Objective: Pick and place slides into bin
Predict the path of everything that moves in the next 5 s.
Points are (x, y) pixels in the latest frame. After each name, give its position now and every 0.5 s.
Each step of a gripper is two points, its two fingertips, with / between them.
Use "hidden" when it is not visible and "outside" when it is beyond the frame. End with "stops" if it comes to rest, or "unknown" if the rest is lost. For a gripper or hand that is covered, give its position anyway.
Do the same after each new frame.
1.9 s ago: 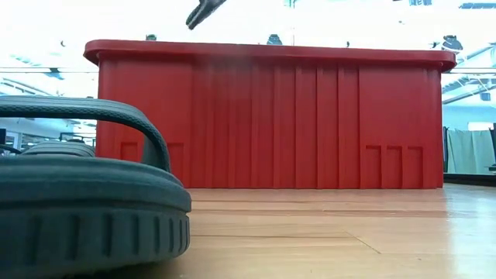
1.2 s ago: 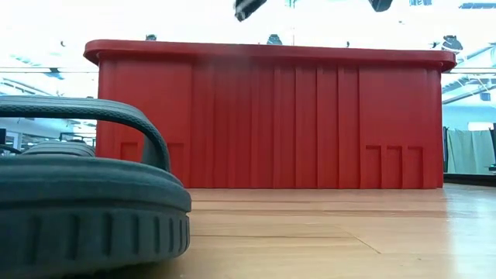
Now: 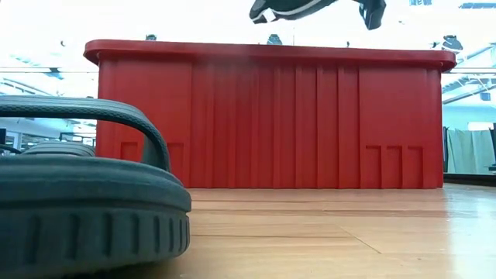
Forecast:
black slide with white stripe: (293, 4) (313, 16) (317, 21) (325, 9) (308, 6) (288, 17) hidden hidden hidden hidden hidden
right gripper: outside outside outside outside outside (290, 18)/(299, 22) (282, 54)/(291, 61) (274, 90)/(284, 101) (270, 105)/(280, 116) stops

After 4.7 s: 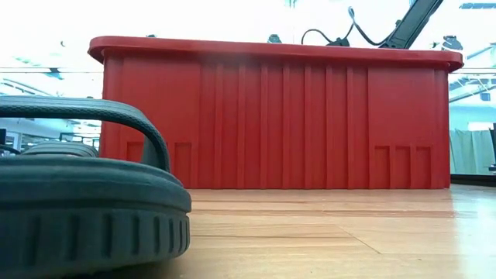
black slide with ribbed sole: (84, 194) (84, 194) (84, 194) (84, 194) (84, 194) (84, 194) (84, 194) (84, 194) (84, 194) (92, 194) (115, 154)
left gripper: outside outside outside outside outside outside outside outside (4, 48)/(12, 105) (2, 73)/(6, 132) outside
right gripper: (269, 105)/(278, 116) (267, 101)/(281, 119) (264, 98)/(283, 119) (262, 97)/(283, 119) (263, 83)/(284, 102) (265, 62)/(285, 76) outside outside outside outside outside

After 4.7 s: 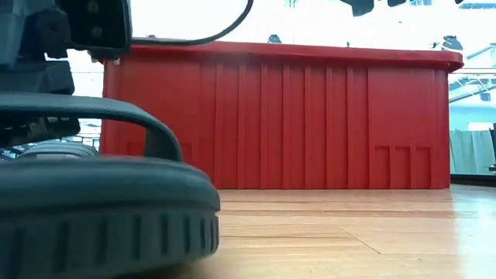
black slide with ribbed sole: (98, 194) (127, 127) (151, 74) hidden hidden hidden hidden hidden hidden hidden (274, 6)

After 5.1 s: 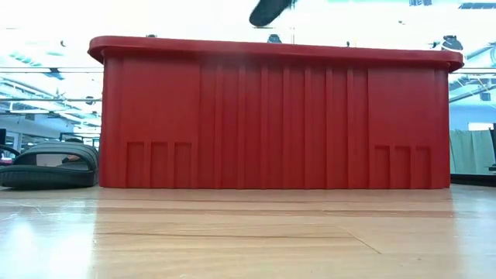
black slide with ribbed sole: (274, 6) (316, 32) hidden hidden hidden hidden hidden hidden hidden hidden hidden
right gripper: outside (338, 34)/(344, 38) (349, 62)/(357, 64) (346, 95)/(356, 97) (336, 103)/(348, 106) (331, 100)/(347, 104) (326, 97)/(346, 103) (327, 57)/(337, 63) (322, 34)/(325, 42) (310, 75)/(324, 81) (302, 103)/(322, 108)

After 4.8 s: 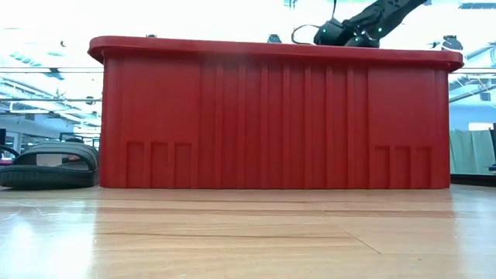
right gripper: (302, 99)/(324, 105) (302, 108)/(319, 113) (302, 117)/(314, 121) (302, 112)/(310, 116) (300, 85)/(308, 90) (298, 58)/(305, 63) outside outside outside outside outside

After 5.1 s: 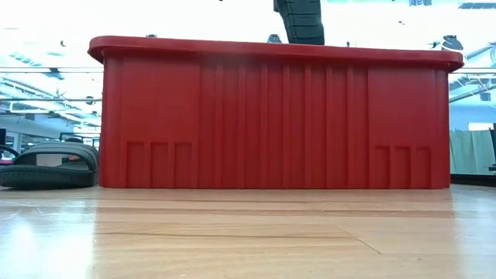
black slide with ribbed sole: (301, 18) (298, 19) (299, 19) (301, 18) (298, 14) (295, 11) (295, 11) (293, 10) (285, 14) (261, 12) (242, 11)

